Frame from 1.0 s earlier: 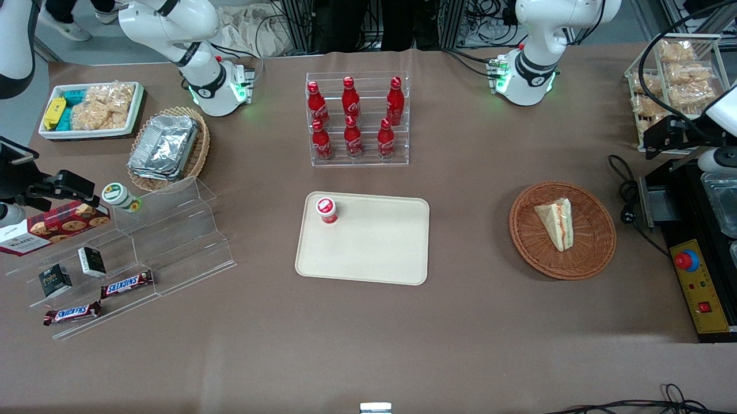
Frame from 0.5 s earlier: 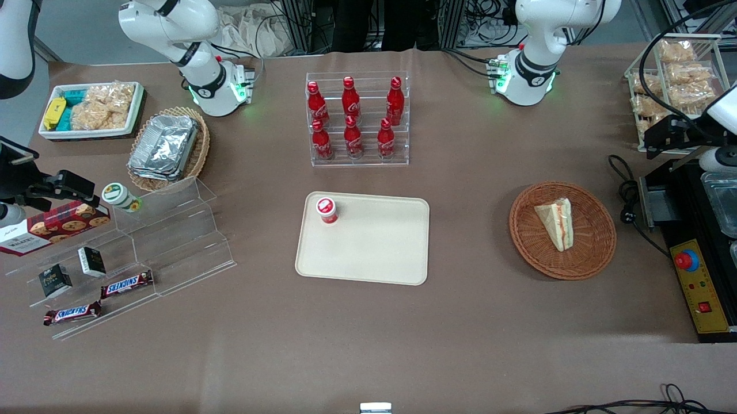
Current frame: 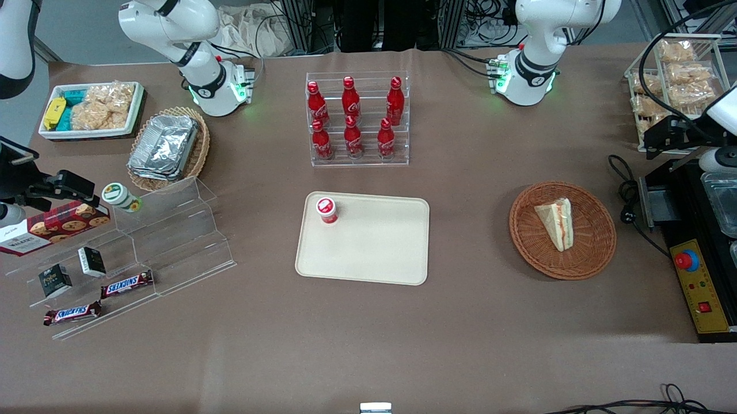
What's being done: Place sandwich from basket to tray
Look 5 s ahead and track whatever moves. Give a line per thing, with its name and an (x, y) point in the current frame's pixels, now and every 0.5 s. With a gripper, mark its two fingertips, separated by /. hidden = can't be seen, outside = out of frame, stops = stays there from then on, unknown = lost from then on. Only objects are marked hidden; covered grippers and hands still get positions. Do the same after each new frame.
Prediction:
wrapped triangular sandwich: (556, 223) (556, 223) (556, 223) (556, 223) (556, 223) (556, 223) (556, 223) (556, 223) (572, 216) (589, 209) (556, 207)
gripper: (646, 163)/(704, 168) (642, 163)/(698, 168) (637, 174)/(685, 175) (609, 201)/(647, 194) (573, 214)/(604, 202) (558, 220)/(586, 208) (553, 225)/(579, 213) (552, 226)/(569, 217) (552, 225)/(565, 220) (577, 216)/(592, 211) (581, 186)/(600, 185)

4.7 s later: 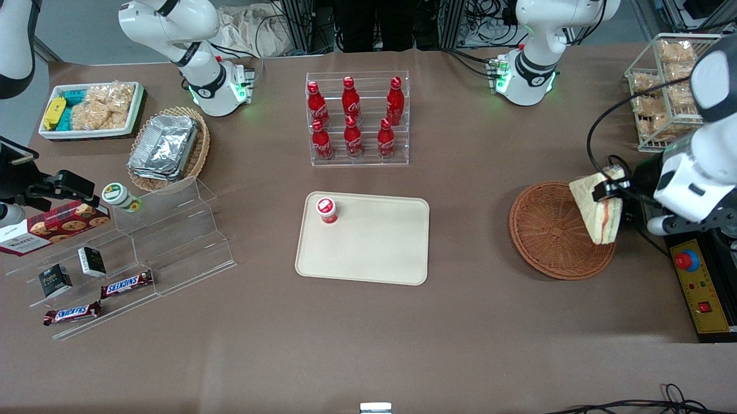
wrapped triangular sandwich: (598, 206) (514, 208) (431, 209) hidden hidden hidden (401, 250) stops
gripper: (594, 202)/(611, 200) (530, 172)/(549, 172) (424, 190)/(443, 190) (389, 234)/(404, 234) (395, 246)/(410, 246) (390, 248)/(417, 248) (408, 239)/(445, 234) (504, 224)/(548, 215) (585, 214)/(635, 209) (650, 190)/(705, 189) (662, 159)/(720, 161)

